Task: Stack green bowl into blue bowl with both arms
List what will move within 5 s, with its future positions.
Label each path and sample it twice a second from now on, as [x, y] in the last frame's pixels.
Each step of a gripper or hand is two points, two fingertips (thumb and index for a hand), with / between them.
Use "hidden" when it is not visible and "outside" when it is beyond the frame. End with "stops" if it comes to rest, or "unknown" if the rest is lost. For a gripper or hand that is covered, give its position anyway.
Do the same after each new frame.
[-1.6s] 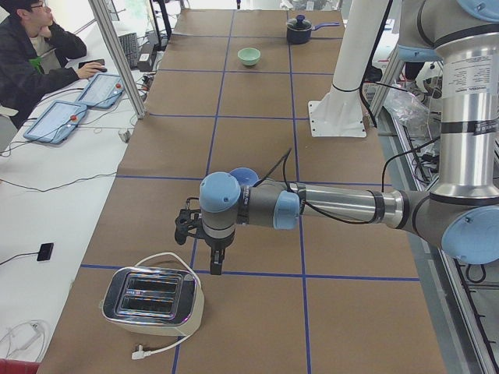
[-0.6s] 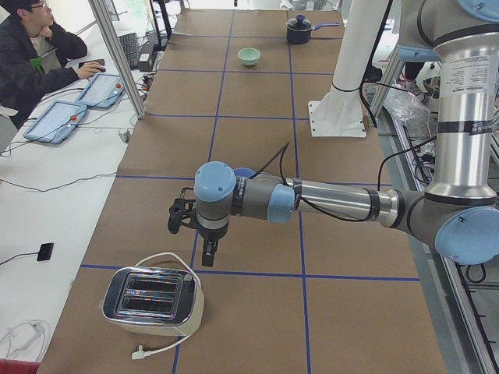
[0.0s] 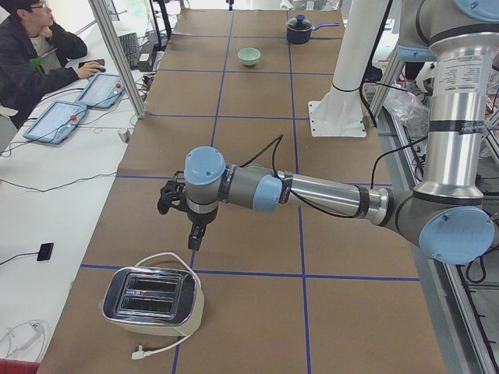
blue bowl: hidden hidden [243, 181] [243, 181] [240, 167] [234, 143] [231, 124] [235, 118] [240, 112] stops
hand on the left: [96, 65]/[106, 67] [96, 65]/[106, 67] [96, 65]/[105, 67] [95, 64]/[105, 67] [80, 64]/[88, 67] [52, 64]/[59, 67] [32, 65]/[38, 69] [31, 69]/[36, 72] [30, 72]/[34, 76] [30, 77]/[34, 81] [30, 83]/[35, 87]
hand on the right: [41, 30]/[44, 26] [41, 30]/[44, 26] [41, 30]/[44, 26] [41, 29]/[43, 25] [39, 28]/[41, 23] [35, 26]/[36, 21] [32, 30]/[32, 25] [29, 47]/[27, 46] [27, 64]/[21, 66] [26, 73]/[20, 77] [26, 78]/[22, 83]
robot's left gripper: [196, 244]/[205, 217] [205, 222]/[215, 200] [217, 205]/[226, 185] [222, 202]/[231, 185] [228, 193]/[230, 190] [228, 170]/[228, 169] [232, 132]/[233, 132] [238, 118]/[238, 118] [241, 118]/[241, 118] [243, 120]/[243, 119] [238, 117]/[240, 107]
robot's right gripper: [232, 15]/[229, 8] [233, 23]/[229, 16] stops

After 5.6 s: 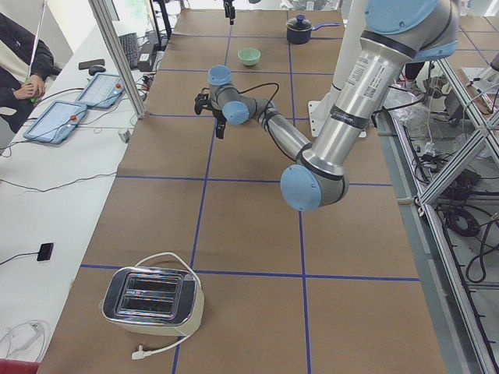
green bowl: [249, 56] [249, 56] [249, 56] [249, 56] [249, 56] [249, 56] [249, 55] [237, 54] [233, 65] [235, 84] [239, 95]
robot's left gripper: [218, 145]/[223, 129] [195, 199]/[207, 181] [200, 260]/[213, 237] [210, 282]/[221, 255] [210, 283]/[221, 256] [212, 285]/[223, 258] [213, 285]/[224, 258] [217, 283]/[224, 255] [222, 277]/[226, 249] stops
robot's right gripper: [233, 28]/[229, 22] [236, 34]/[232, 28] [241, 41]/[237, 35] [245, 48]/[241, 42] [248, 55]/[244, 50] [248, 56]/[246, 53] [246, 52]/[246, 52] [239, 52]/[239, 52] [230, 56]/[230, 56] [236, 79]/[236, 79] [244, 93]/[244, 93]

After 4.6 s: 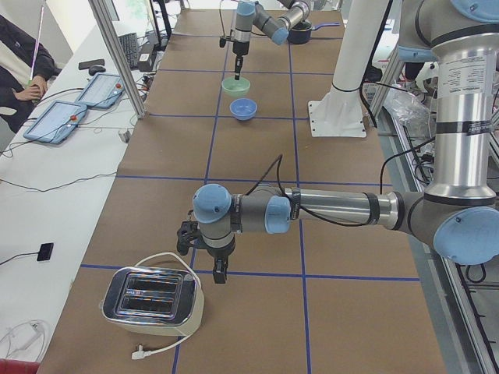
green bowl: [235, 87] [240, 96] [243, 103] stops
robot's left gripper: [223, 278]/[227, 249] [223, 278]/[227, 250] [223, 278]/[227, 250] [224, 279]/[227, 251] [224, 280]/[228, 251] [224, 280]/[227, 251] [224, 280]/[228, 252] [224, 280]/[227, 251] [223, 278]/[227, 250] [218, 275]/[222, 247] [210, 270]/[217, 243]
robot's right gripper: [238, 82]/[238, 82] [244, 94]/[244, 94] [246, 98]/[246, 98] [246, 100]/[246, 100] [246, 100]/[246, 100] [245, 100]/[245, 100] [245, 101]/[245, 100] [242, 100]/[242, 94] [226, 76]/[226, 68] [220, 43]/[219, 36] [234, 17]/[232, 10]

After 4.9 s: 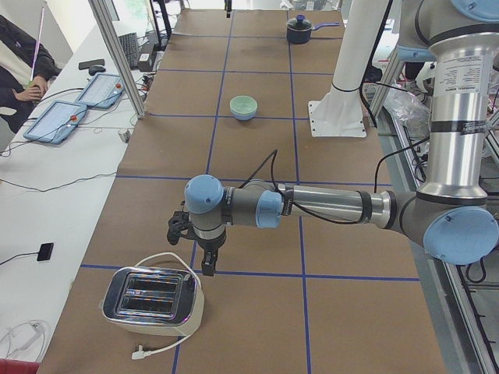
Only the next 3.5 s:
robot's right gripper: [229, 23]/[227, 16] [247, 11]/[246, 4] [251, 10]/[249, 3] stops

